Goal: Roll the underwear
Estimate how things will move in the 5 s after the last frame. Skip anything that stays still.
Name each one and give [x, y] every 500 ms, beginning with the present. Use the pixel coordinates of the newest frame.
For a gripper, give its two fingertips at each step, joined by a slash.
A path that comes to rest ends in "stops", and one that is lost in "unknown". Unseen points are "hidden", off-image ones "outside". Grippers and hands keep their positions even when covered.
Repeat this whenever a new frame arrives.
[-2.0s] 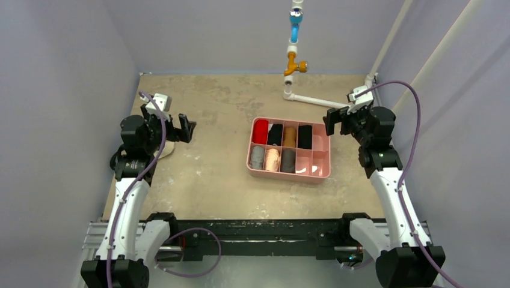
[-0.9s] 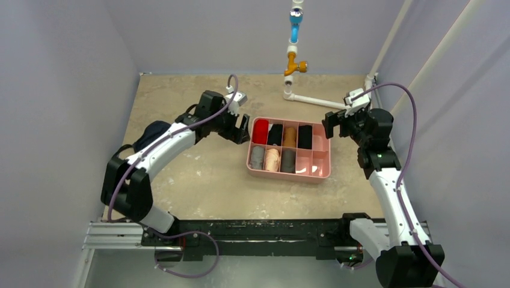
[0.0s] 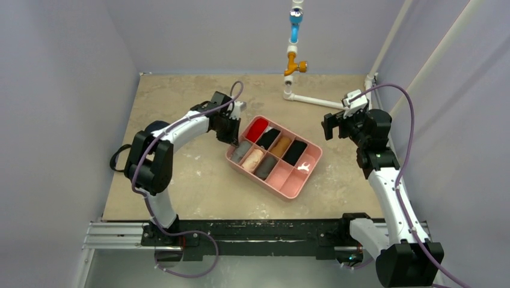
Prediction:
pink divided organizer tray: [273, 157] [235, 119] [237, 97] [240, 93] stops
navy underwear with cream waistband: [154, 144] [154, 144] [154, 144] [154, 144] [154, 144] [154, 144] [158, 148] [189, 160] [231, 169] [242, 172] [242, 172]
robot's left gripper: [236, 144]/[237, 145] [200, 123]/[201, 123] [203, 105]/[204, 105] [204, 96]/[214, 94] [165, 101]/[182, 103] [148, 138]/[165, 142] [159, 146]/[164, 148] [204, 147]/[205, 148] [224, 148]/[233, 161] [199, 154]/[210, 163] [211, 174]/[218, 180]
robot's right gripper: [322, 122]/[347, 112] [322, 122]/[346, 112] [322, 122]/[346, 112] [321, 123]/[345, 113] [318, 125]/[341, 113] [315, 128]/[337, 116] [314, 129]/[336, 117] [314, 129]/[335, 117] [310, 134]/[329, 121] [262, 183]/[265, 159] [263, 170]/[269, 144]

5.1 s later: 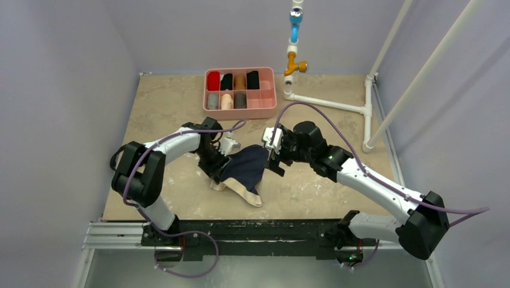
navy underwear with cream waistband: [242, 172] [242, 172] [240, 137] [242, 148] [244, 158] [245, 163] stops
robot's left gripper: [212, 177]/[219, 183] [220, 177]/[220, 178] [237, 117]/[238, 118] [225, 180]/[227, 191] [212, 165]/[217, 176] [197, 154]/[205, 161] [213, 139]/[222, 143] [240, 138]/[249, 141] [245, 132]/[253, 133] [244, 133]/[252, 135] [220, 140]/[229, 142]
robot's right gripper: [265, 165]/[273, 140] [272, 159]/[283, 135] [293, 133]/[313, 115] [296, 131]/[317, 116] [276, 170]/[284, 148] [265, 200]/[263, 180] [269, 199]/[268, 188] [275, 196]/[274, 183] [279, 189]/[279, 175] [279, 188]/[280, 171] [272, 185]/[272, 167]

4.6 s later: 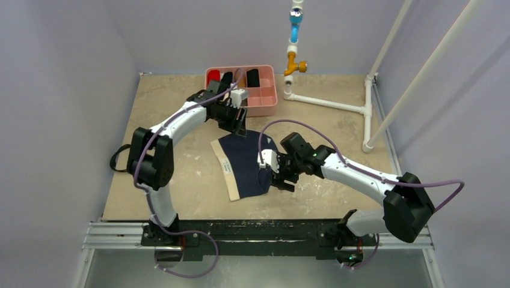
robot's left gripper: [237, 132]/[246, 135] [219, 145]/[228, 147] [216, 143]/[225, 145] [217, 135]/[226, 137] [219, 143]/[228, 145] [219, 145]/[228, 147] [219, 145]/[228, 147] [219, 145]/[228, 147] [219, 146]/[228, 147] [220, 146]/[230, 148] [218, 135]/[229, 140]
robot's right gripper: [279, 188]/[280, 170] [271, 185]/[272, 167] [272, 184]/[272, 166] [257, 196]/[255, 177] [235, 209]/[230, 191] [235, 219]/[228, 203] [237, 217]/[230, 199] [232, 212]/[227, 194] [237, 216]/[230, 199] [239, 216]/[233, 196] [257, 201]/[254, 182]

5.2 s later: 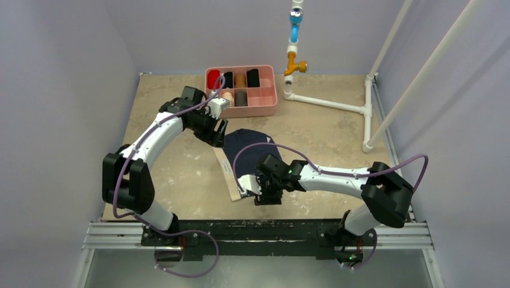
robot's left gripper: [213, 139]/[224, 146] [209, 146]/[219, 153] [207, 150]/[216, 159] [201, 161]/[210, 172] [225, 177]/[227, 192] [238, 188]/[237, 202] [240, 191]/[240, 198] [242, 196]/[242, 197] [240, 190]/[240, 190] [228, 168]/[229, 169] [220, 156]/[220, 156]
robot's right gripper: [267, 202]/[265, 187] [266, 196]/[265, 186] [265, 196]/[265, 192] [263, 184]/[263, 183] [260, 177]/[260, 176] [262, 177]/[262, 176] [262, 177]/[262, 176] [268, 184]/[268, 183] [272, 181]/[272, 180] [257, 148]/[258, 147] [250, 144]/[251, 143]

